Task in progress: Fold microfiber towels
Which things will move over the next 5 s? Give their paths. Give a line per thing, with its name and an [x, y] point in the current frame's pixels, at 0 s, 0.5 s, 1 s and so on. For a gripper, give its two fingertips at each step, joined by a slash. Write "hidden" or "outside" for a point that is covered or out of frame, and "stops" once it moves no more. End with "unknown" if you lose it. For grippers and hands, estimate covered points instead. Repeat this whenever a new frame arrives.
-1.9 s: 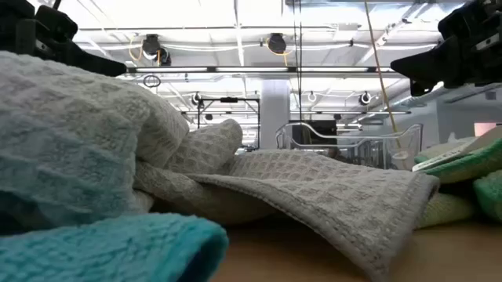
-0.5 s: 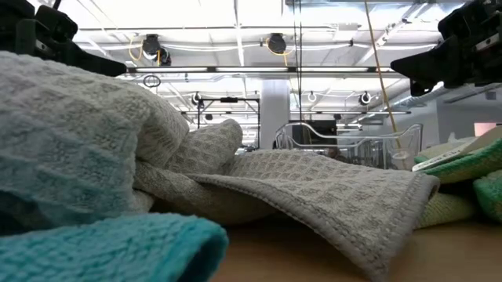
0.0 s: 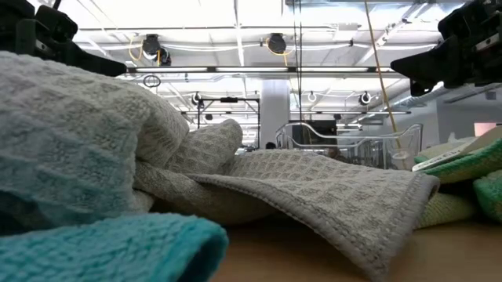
robot's left gripper: [126, 70]/[125, 69] [126, 70]/[125, 69] [126, 70]/[125, 69] [126, 70]/[125, 68] [126, 70]/[125, 69] [126, 70]/[125, 69] [126, 70]/[125, 68] [126, 49]/[124, 47] outside outside outside
robot's right gripper: [394, 79]/[394, 79] [394, 79]/[394, 79] [394, 79]/[394, 79] [394, 79]/[394, 79] [395, 56]/[395, 56] outside outside outside outside outside outside

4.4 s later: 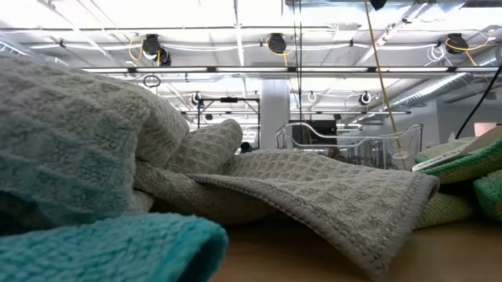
green microfiber towel: [467, 180] [467, 180] [467, 180] [467, 180] [467, 184] [467, 181] [467, 181] [462, 174] [455, 162] stops
robot's left gripper: outside outside outside [221, 33]/[219, 30] [252, 37]/[251, 34] outside [332, 45]/[335, 39] [333, 64]/[339, 57] [338, 55]/[344, 47] [353, 43]/[361, 31] [375, 70]/[384, 60]
robot's right gripper: outside outside [428, 1]/[413, 19] [471, 95]/[438, 105] outside/[472, 167] [466, 117]/[465, 117] outside outside outside outside outside

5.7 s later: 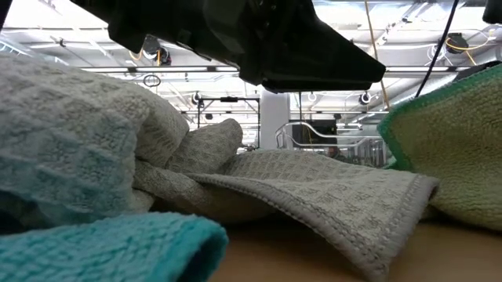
green microfiber towel: [452, 158] [452, 158] [445, 142] [438, 129] [435, 127] [429, 127] [418, 134] [400, 124] [378, 128] [364, 133] [357, 135]
robot's left gripper: [372, 76]/[381, 67] [378, 55]/[389, 45] [385, 26]/[398, 15] [368, 21]/[389, 15] [365, 42]/[375, 42] [360, 35]/[361, 35] [355, 32]/[355, 32] [330, 1]/[330, 1] outside [273, 7]/[273, 7] [270, 14]/[270, 13]
robot's right gripper: outside outside [438, 31]/[437, 32] [433, 28]/[432, 29] [417, 31]/[416, 32] [455, 47]/[441, 59] outside outside outside outside outside

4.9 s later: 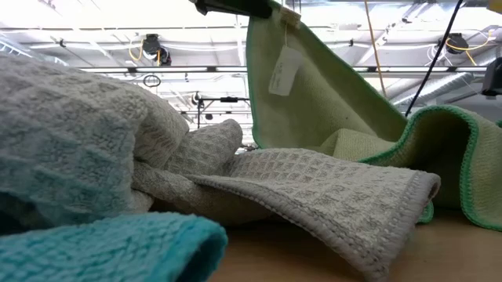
green microfiber towel: [357, 135] [357, 135] [357, 135] [361, 127] [351, 104] [349, 90] [339, 112] [326, 146] [329, 161] [339, 160] [318, 119]
robot's left gripper: [270, 13]/[270, 12] [269, 13]/[269, 13] [269, 13]/[269, 13] outside outside outside outside [270, 83]/[270, 83] [275, 125]/[275, 125] [277, 103]/[277, 103] outside
robot's right gripper: outside [472, 155]/[467, 152] [482, 191]/[473, 189] [470, 166]/[470, 166] [407, 17]/[406, 18] outside outside [385, 114]/[385, 114] [372, 142]/[372, 142] [366, 144]/[366, 144] [371, 42]/[371, 42]

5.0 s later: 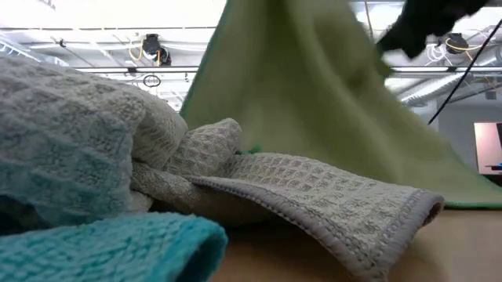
green microfiber towel: [318, 119] [323, 122] [321, 116] [342, 93] [388, 89] [332, 146] [327, 155] [334, 155] [333, 156] [329, 163] [329, 163]
robot's left gripper: outside outside [272, 3]/[272, 3] outside [258, 2]/[258, 2] [245, 77]/[245, 77] [241, 74]/[241, 74] [243, 72]/[243, 71] [248, 83]/[248, 82] [250, 102]/[249, 101] [252, 98]/[252, 98]
robot's right gripper: [371, 42]/[371, 42] outside [375, 55]/[375, 55] outside outside [397, 101]/[397, 101] [447, 140]/[447, 140] outside outside outside outside

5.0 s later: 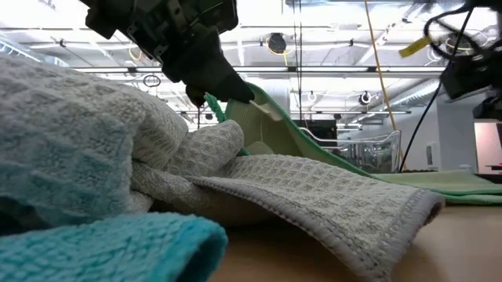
green microfiber towel: [329, 163] [329, 163] [331, 162] [334, 155] [334, 155] [336, 153] [336, 153] [336, 151] [339, 157] [345, 171] [345, 171]
robot's left gripper: [252, 98]/[252, 98] [253, 99]/[252, 98] [253, 98]/[253, 98] [254, 86]/[254, 85] [253, 85]/[252, 85] [251, 89]/[251, 88] [251, 87]/[251, 86] [249, 86]/[249, 84] [255, 72]/[251, 52] [258, 84]/[255, 62] [250, 123]/[252, 114]
robot's right gripper: outside outside outside outside outside outside outside outside outside outside [495, 127]/[475, 130]

